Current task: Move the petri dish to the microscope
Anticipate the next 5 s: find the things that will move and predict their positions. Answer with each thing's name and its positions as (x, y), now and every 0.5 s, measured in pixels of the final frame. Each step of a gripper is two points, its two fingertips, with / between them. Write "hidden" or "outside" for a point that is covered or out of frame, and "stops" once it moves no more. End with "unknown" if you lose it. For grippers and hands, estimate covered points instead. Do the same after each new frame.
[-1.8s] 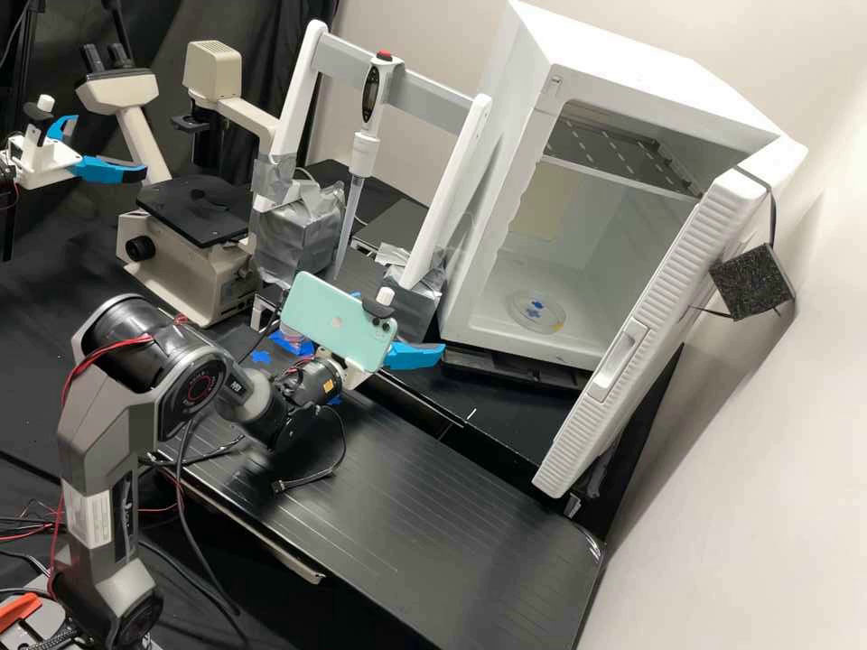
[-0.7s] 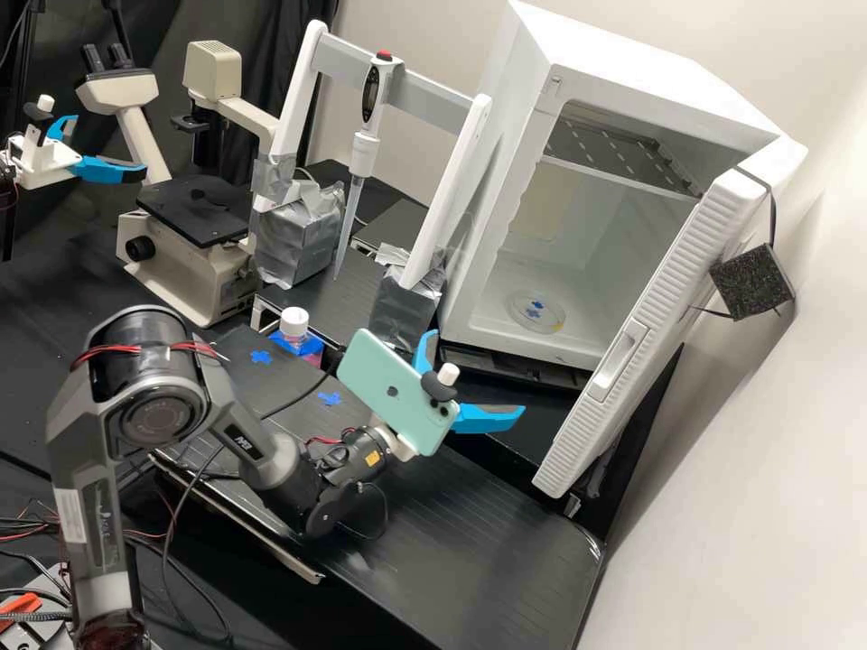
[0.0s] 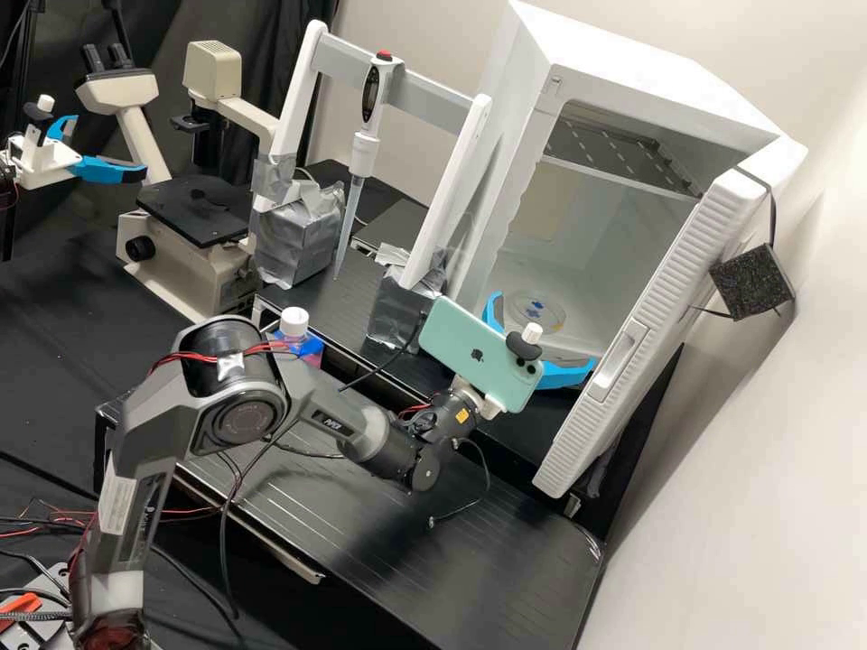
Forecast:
clear petri dish: (536, 311) hidden hidden hidden hidden hidden hidden hidden hidden hidden (510, 359)
robot's right gripper: (591, 362)/(499, 295) (600, 318)/(505, 269) (598, 315)/(506, 275) (591, 329)/(503, 289) (578, 318)/(522, 293) (578, 318)/(522, 294) (577, 318)/(521, 294) (577, 318)/(521, 295) (584, 330)/(527, 305) (591, 357)/(533, 325) (558, 373)/(496, 337)

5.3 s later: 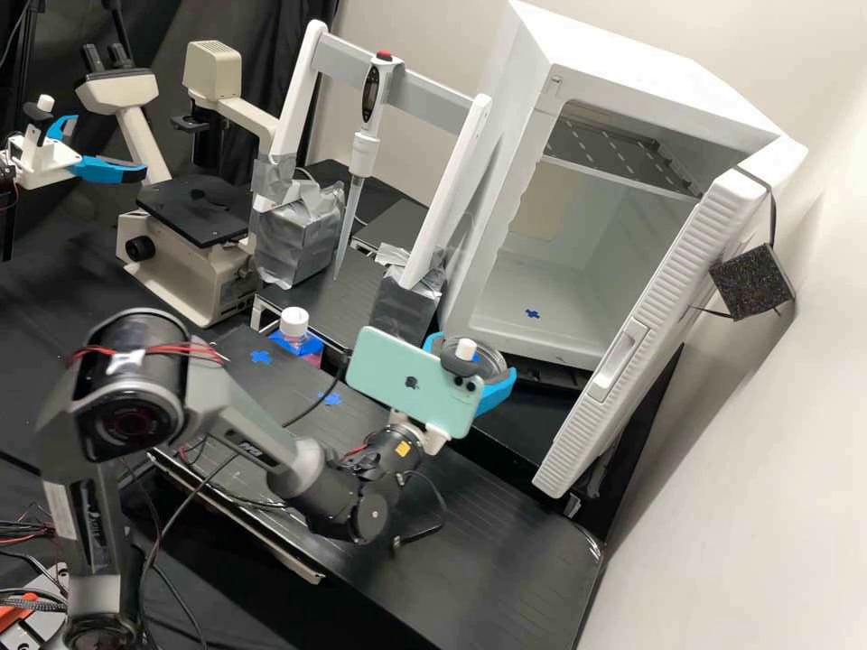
clear petri dish: (470, 364) (347, 295) (206, 237) (177, 188) hidden hidden hidden hidden hidden hidden hidden
robot's right gripper: (515, 375)/(451, 341) (398, 299)/(325, 282) (256, 230)/(172, 231) (225, 181)/(146, 178) (206, 176)/(132, 172) (213, 182)/(144, 176) (212, 194)/(146, 188) (207, 202)/(142, 197) (203, 196)/(136, 192) (205, 194)/(135, 189) (205, 167)/(134, 163)

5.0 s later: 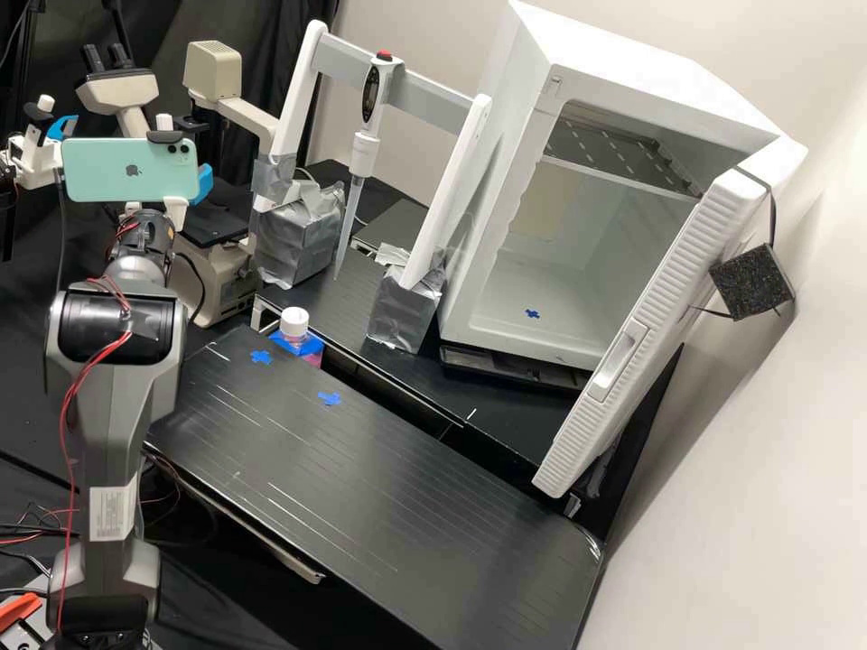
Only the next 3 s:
robot's right gripper: (205, 167)/(134, 163) (221, 192)/(156, 184) (230, 191)/(168, 183) (238, 193)/(178, 187) (255, 202)/(161, 192) (239, 207)/(139, 191) (233, 202)/(116, 180)

